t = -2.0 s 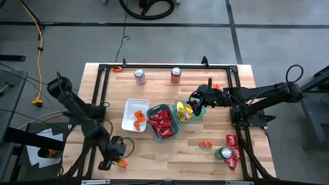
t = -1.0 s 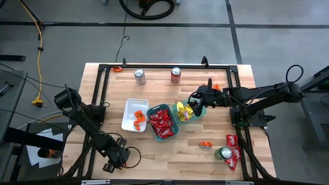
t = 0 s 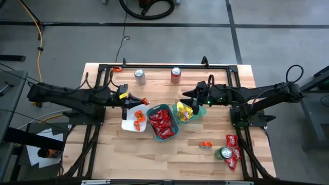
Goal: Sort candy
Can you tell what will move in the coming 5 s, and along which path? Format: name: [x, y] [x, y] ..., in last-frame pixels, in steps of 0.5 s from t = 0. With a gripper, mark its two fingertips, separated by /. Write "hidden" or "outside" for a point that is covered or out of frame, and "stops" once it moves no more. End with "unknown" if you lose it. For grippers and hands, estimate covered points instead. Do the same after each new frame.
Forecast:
orange candy packet: [145, 102] [145, 104] [142, 105] [140, 106] stops
orange candy packet: [206, 145] [206, 145] [206, 145] [206, 145] [206, 145] [205, 145] [205, 145] hidden [175, 107] [156, 110] [140, 117]
robot's left gripper: [143, 102]/[143, 102] [143, 104]/[143, 105] [133, 108]/[133, 109] [139, 100]/[141, 106] [143, 93]/[145, 99] [143, 93]/[145, 99] [143, 93]/[145, 99] [145, 92]/[146, 98] [147, 94]/[148, 101] [147, 85]/[147, 92] [146, 83]/[147, 89]
robot's right gripper: [180, 100]/[182, 94] [179, 101]/[181, 95] [180, 102]/[182, 96] [184, 113]/[185, 108] [201, 142]/[205, 135] [202, 146]/[207, 140] [202, 143]/[202, 143] [185, 116]/[185, 115] [174, 107]/[174, 107] [154, 109]/[154, 109] [133, 115]/[133, 115]

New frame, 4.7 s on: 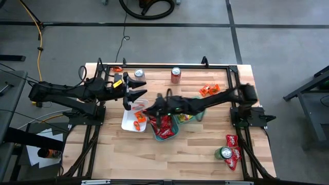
orange candy packet: [144, 112] [138, 120] [132, 127] stops
orange candy packet: [214, 89] [214, 89] [214, 89] [214, 89] [214, 89] hidden [214, 90] [207, 84] [189, 85] [174, 98] [158, 98]
robot's left gripper: [146, 83]/[147, 90] [146, 82]/[147, 89] [144, 81]/[144, 88] [139, 82]/[140, 89] [141, 82]/[143, 90] [151, 78]/[154, 83] [153, 75]/[155, 81] [144, 68]/[146, 74] [141, 70]/[143, 75] [152, 83]/[152, 89] [145, 76]/[146, 81]
robot's right gripper: [144, 112]/[144, 112] [131, 118]/[132, 116] [142, 121]/[143, 113] [167, 111]/[166, 103] [193, 99]/[198, 93] [211, 88]/[217, 90] [213, 87]/[219, 90] [215, 87]/[215, 87] [185, 83]/[185, 83] [177, 99]/[177, 99] [156, 98]/[156, 98]

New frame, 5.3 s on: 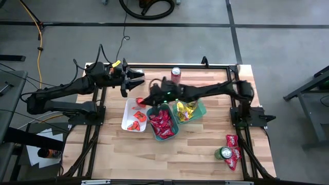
orange candy packet: [140, 102] [138, 108] stops
orange candy packet: [117, 69] [117, 69] [117, 69] [117, 69] [117, 69] [117, 69] [118, 69] [118, 70] [127, 65] [143, 81] [144, 102]
robot's left gripper: [144, 75]/[144, 80] [144, 75]/[144, 80] [144, 75]/[144, 80] [146, 77]/[146, 83] [146, 77]/[147, 82] [117, 57]/[122, 60] [115, 68]/[120, 69] [117, 70]/[119, 71] [126, 58]/[126, 58] [145, 84]/[145, 84] [144, 104]/[144, 104]
robot's right gripper: [142, 104]/[142, 103] [139, 111]/[139, 105] [165, 103]/[165, 96] [178, 93]/[178, 87] [177, 93]/[177, 86] [177, 94]/[178, 88] [177, 95]/[178, 90] [177, 96]/[178, 90] [177, 96]/[178, 90] [177, 97]/[178, 90] [177, 103]/[177, 96]

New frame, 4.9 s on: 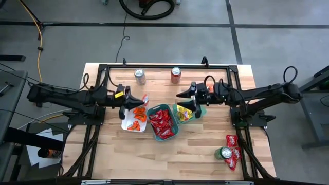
orange candy packet: [145, 101] [142, 107] [139, 113] [136, 119] stops
orange candy packet: [206, 90] [206, 90] [206, 90] [206, 90] hidden [206, 90] [205, 91] [198, 97] [192, 103] [185, 108] [181, 108]
robot's left gripper: [144, 103]/[144, 103] [136, 112]/[136, 112] [132, 117]/[133, 118] [147, 94]/[148, 101] [151, 90]/[152, 97] [151, 89]/[152, 96] [151, 89]/[152, 96] [151, 90]/[152, 96] [146, 86]/[147, 93] [154, 96]/[154, 102] [155, 97]/[155, 104]
robot's right gripper: [177, 103]/[176, 96] [177, 101]/[178, 95] [178, 104]/[178, 97] [187, 100]/[187, 92] [185, 95]/[187, 89] [206, 78]/[213, 77] [206, 88]/[212, 90] [208, 90]/[210, 90] [200, 81]/[200, 81] [186, 105]/[186, 105] [183, 105]/[183, 105]

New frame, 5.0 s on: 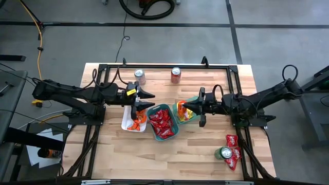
orange candy packet: [181, 108] [153, 114] [133, 115] [138, 114] stops
red candy packet: [232, 140] [232, 140] [232, 140] [232, 140] [232, 140] [232, 140] [232, 140] [232, 140] [232, 140] hidden [205, 124]
robot's left gripper: [155, 97]/[155, 104] [143, 84]/[141, 91] [143, 84]/[142, 91] [143, 84]/[142, 91] [143, 86]/[143, 93] [149, 92]/[149, 99] [152, 93]/[151, 100] [152, 92]/[151, 99] [152, 92]/[151, 99] [152, 90]/[151, 96] [148, 85]/[148, 92]
robot's right gripper: [183, 105]/[183, 105] [155, 111]/[155, 111] [134, 113]/[135, 112] [143, 117]/[143, 110] [178, 119]/[179, 112] [184, 106]/[184, 99] [186, 109]/[186, 104] [224, 130]/[229, 128] [229, 141]/[235, 139] [231, 141]/[234, 139] [201, 126]/[201, 125]

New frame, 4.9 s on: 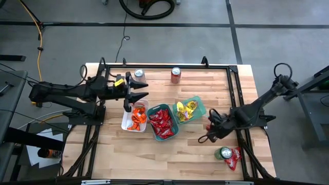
red candy packet: [211, 128] [184, 113] [175, 114] [166, 122] stops
green soda can: [224, 153] [224, 153] [224, 153] [224, 153] [224, 153] [224, 153] [224, 153] [223, 153] [217, 153] [209, 153] [207, 152]
robot's right gripper: [210, 131]/[210, 131] [183, 115]/[183, 115] [172, 116]/[172, 116] [165, 124]/[166, 120] [173, 124]/[172, 116] [198, 125]/[199, 118] [233, 147]/[233, 140] [236, 151]/[236, 150] [228, 153]/[228, 153] [218, 151]/[218, 151] [229, 149]/[229, 147]

